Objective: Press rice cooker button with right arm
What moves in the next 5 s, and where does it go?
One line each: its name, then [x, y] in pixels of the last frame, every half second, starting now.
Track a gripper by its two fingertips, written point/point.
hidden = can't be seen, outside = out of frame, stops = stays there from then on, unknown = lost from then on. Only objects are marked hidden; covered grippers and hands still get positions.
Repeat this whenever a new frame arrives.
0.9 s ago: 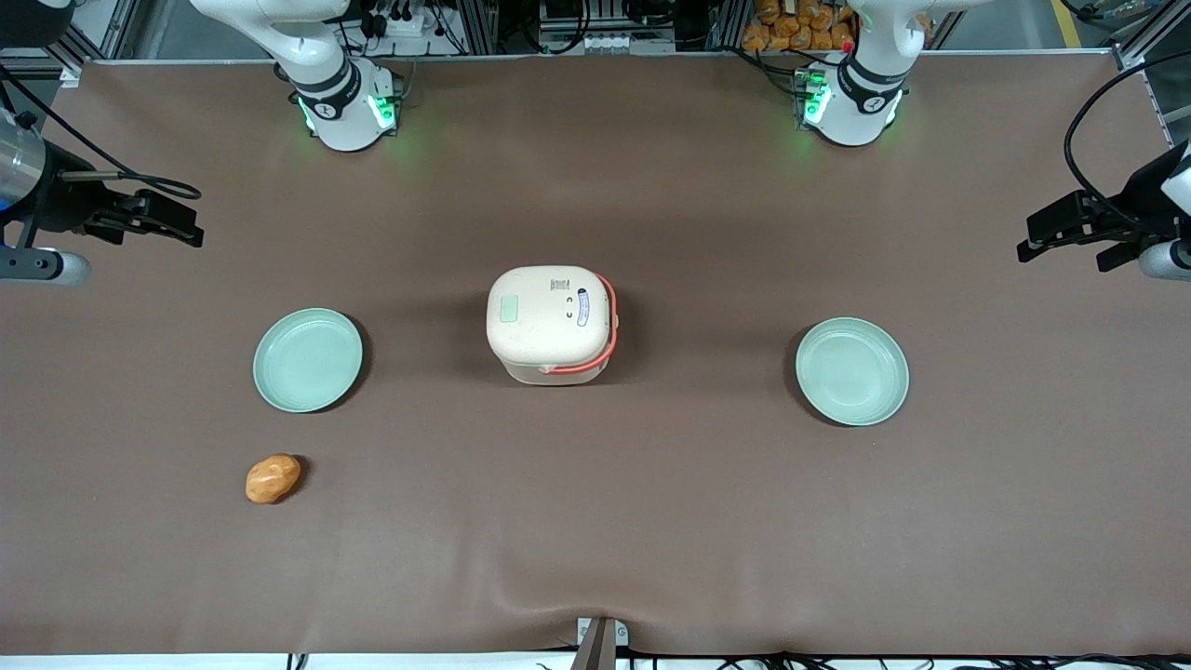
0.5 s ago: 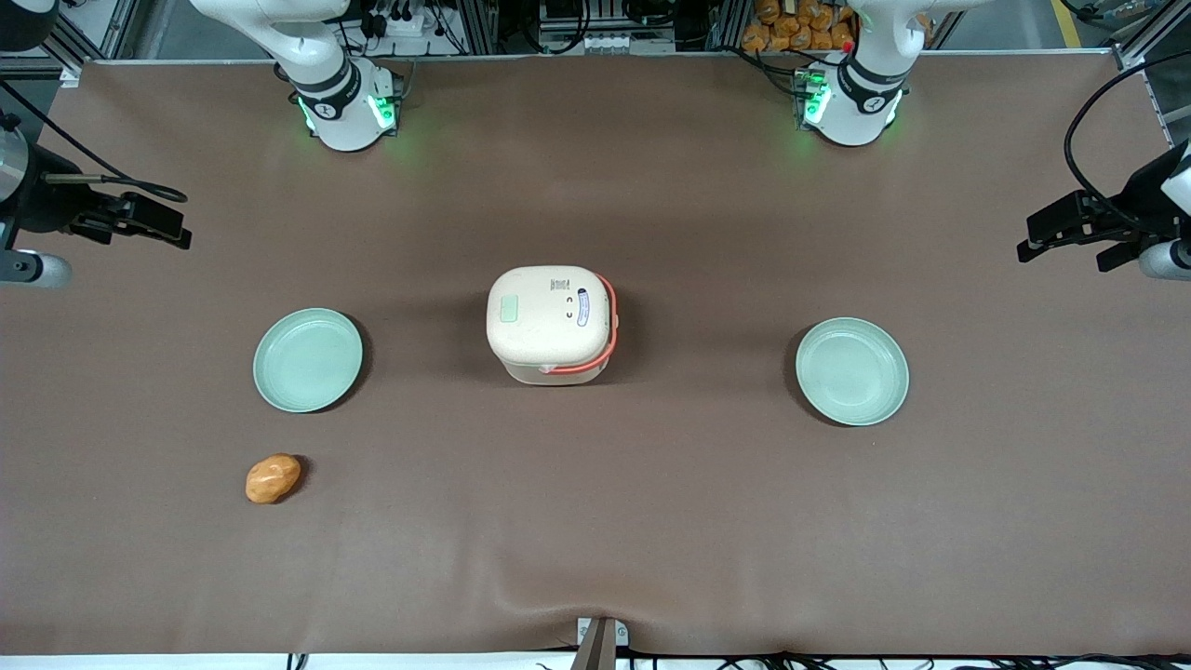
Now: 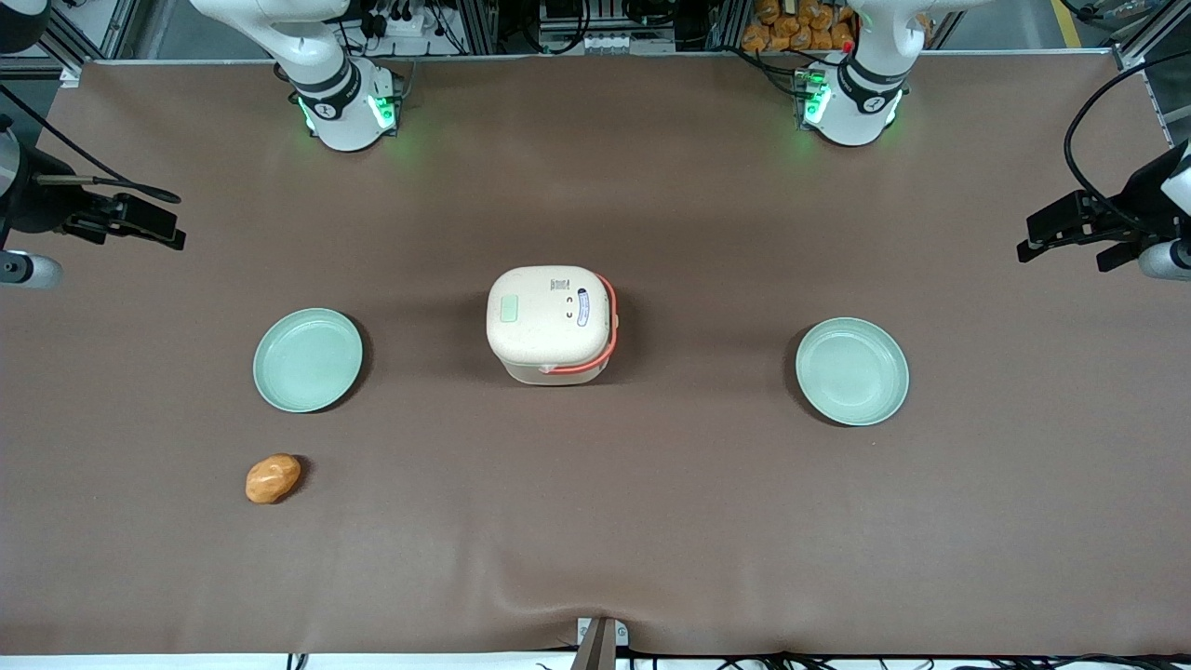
gripper: [107, 237]/[180, 242] [90, 237]/[164, 244] [65, 238]/[146, 245] [110, 241]/[182, 241] [261, 242]/[291, 235] [418, 271]/[419, 271] [485, 296]/[485, 296] [492, 307]/[492, 307] [503, 305]/[504, 305] stops

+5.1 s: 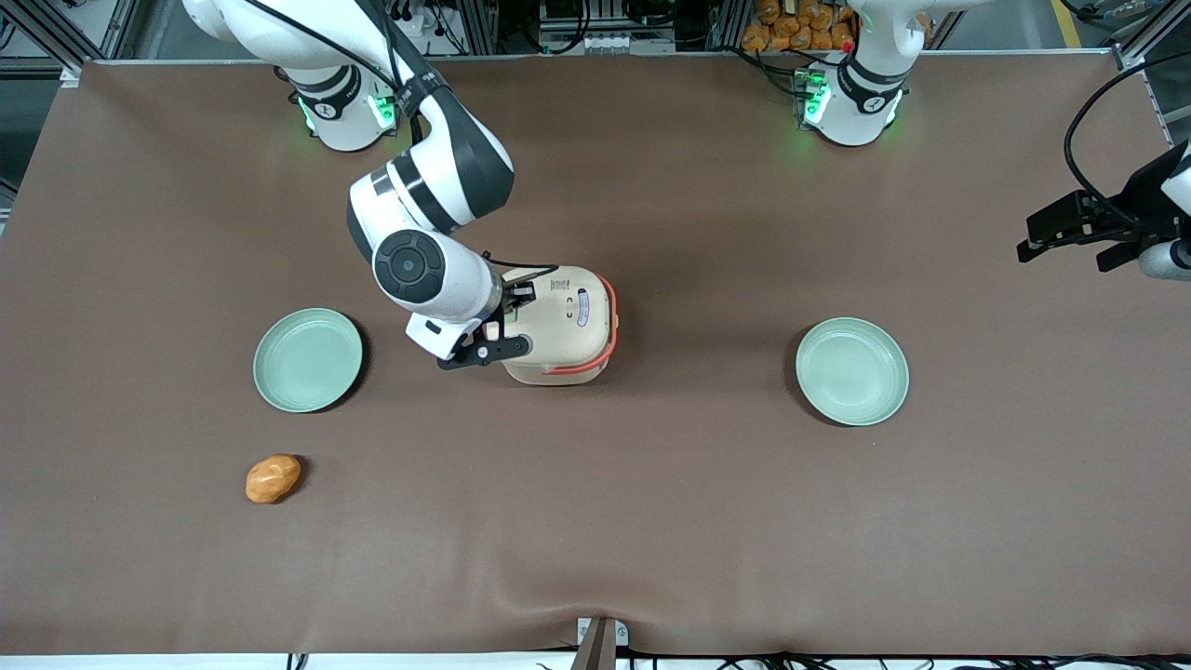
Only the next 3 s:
white rice cooker lid: [549, 314] [549, 314] [553, 302] [593, 289] stops
gripper: [507, 306]/[508, 306] [507, 306]/[508, 306] [498, 285]/[502, 284] [453, 276]/[501, 264] [344, 276]/[410, 266] [151, 273]/[226, 272] [80, 258]/[153, 263]

